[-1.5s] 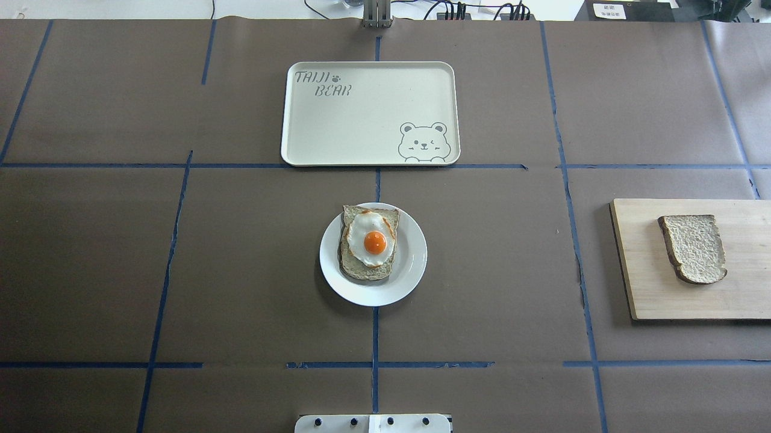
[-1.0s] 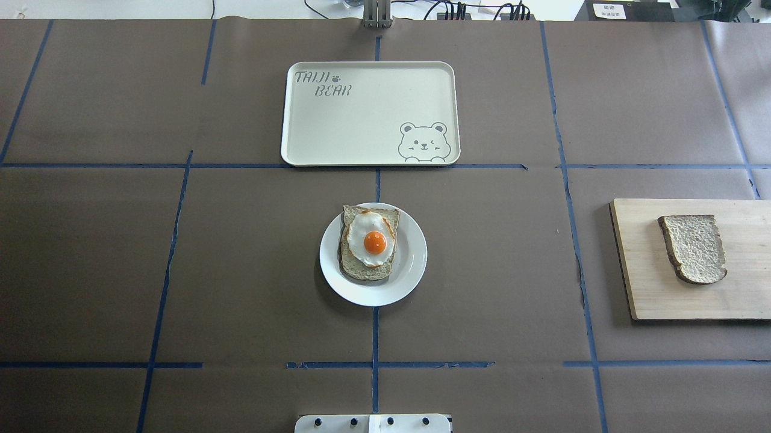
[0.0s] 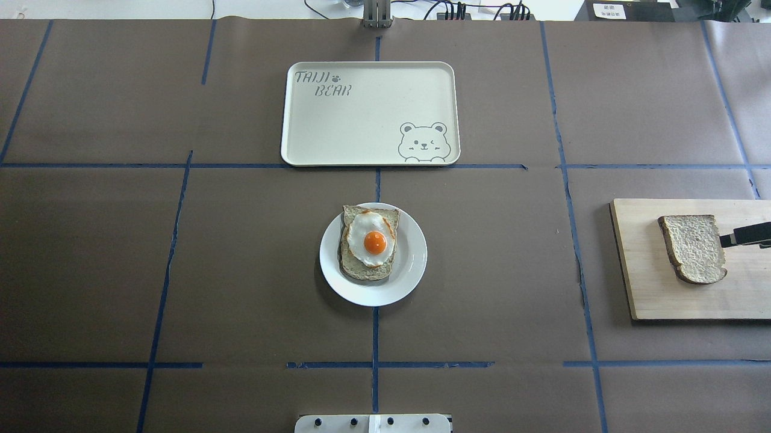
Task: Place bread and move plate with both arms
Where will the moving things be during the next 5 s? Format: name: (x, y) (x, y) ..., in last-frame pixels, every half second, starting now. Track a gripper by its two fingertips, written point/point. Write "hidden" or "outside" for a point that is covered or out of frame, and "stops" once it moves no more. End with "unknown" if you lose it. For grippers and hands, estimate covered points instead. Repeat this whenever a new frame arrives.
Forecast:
plain bread slice: (693, 249) (693, 249) (693, 249) (693, 249) (691, 249) (690, 249) (677, 243) (647, 224) (584, 179) (441, 183) (376, 224)
robot's right gripper: (720, 242)/(756, 243) (701, 250)/(731, 251) (698, 254)/(726, 254) (699, 257)/(726, 257) (703, 259)/(717, 259) (706, 259)/(710, 259) (699, 257)/(704, 257) (683, 231)/(685, 231) (610, 183)/(612, 184) (459, 191)/(462, 192) (387, 246)/(389, 248)

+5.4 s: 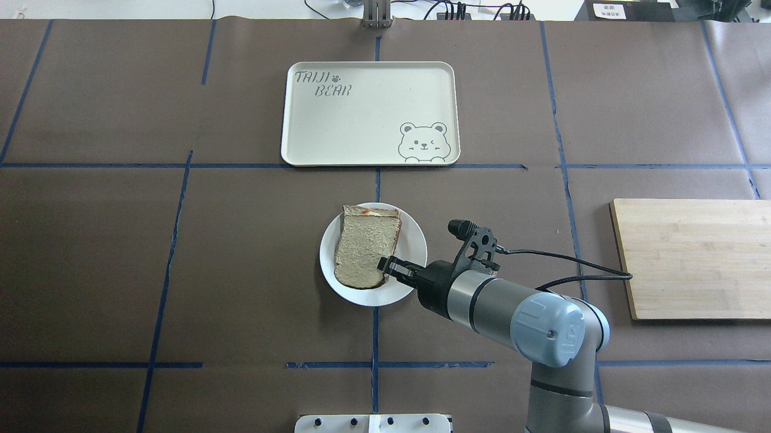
robot's left gripper: outside outside outside outside outside outside outside outside outside outside/(6, 152) (93, 180)/(125, 168)
robot's right gripper: (382, 263)/(385, 265) (384, 256)/(387, 258) (385, 253)/(388, 254) (386, 256)/(389, 257) (371, 246)/(397, 255) (394, 219)/(437, 230) (479, 171)/(526, 176) (609, 161)/(654, 153) outside outside outside

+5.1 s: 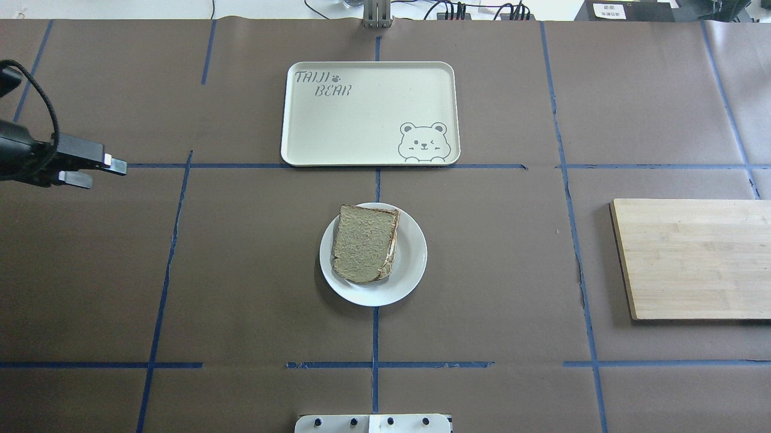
plain bread slice: (365, 244) (365, 244) (365, 244) (365, 244) (365, 244) (365, 244) (365, 244) (367, 244) (371, 243) (374, 242) (365, 202)
round white plate: (373, 254) (373, 254) (373, 254) (373, 254) (373, 254) (373, 254) (373, 254) (375, 254) (379, 253) (383, 253) (378, 213)
bread slice with fried egg: (369, 243) (369, 243) (369, 243) (369, 243) (369, 243) (369, 243) (369, 243) (371, 243) (374, 243) (377, 243) (369, 204)
robot's left gripper: (116, 190)/(148, 176) (190, 218)/(217, 201) (263, 243)/(290, 226) (297, 250)/(318, 231) (317, 252)/(330, 240) (323, 255)/(334, 244) (329, 257)/(335, 251) (332, 257)/(338, 252) (339, 259)/(342, 257) (347, 254)/(348, 253) (342, 225)/(343, 224)

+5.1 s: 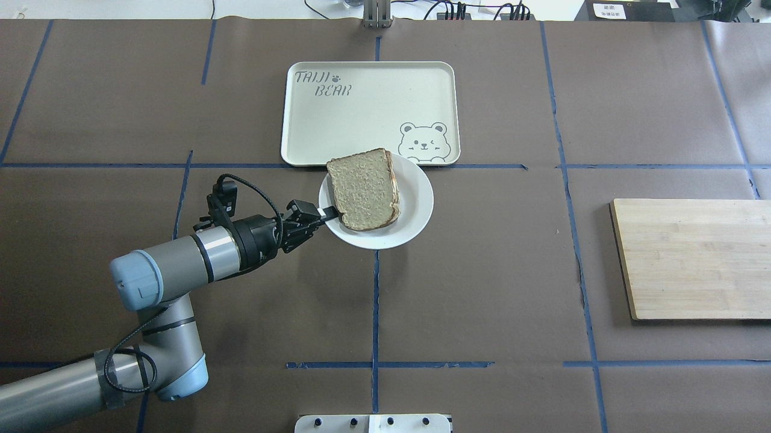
plain bread slice: (363, 189) (348, 125) (348, 93) (359, 90) stops
round white plate: (376, 201) (362, 135) (361, 102) (372, 98) stops
bread slice with fried egg: (366, 191) (352, 128) (351, 97) (363, 93) stops
robot's left gripper: (338, 212)/(338, 210) (328, 151)/(328, 149) (334, 118)/(335, 117) (346, 117)/(348, 113) (317, 130)/(334, 106) (253, 148)/(292, 132) (129, 158)/(179, 173) outside/(17, 167) outside outside outside

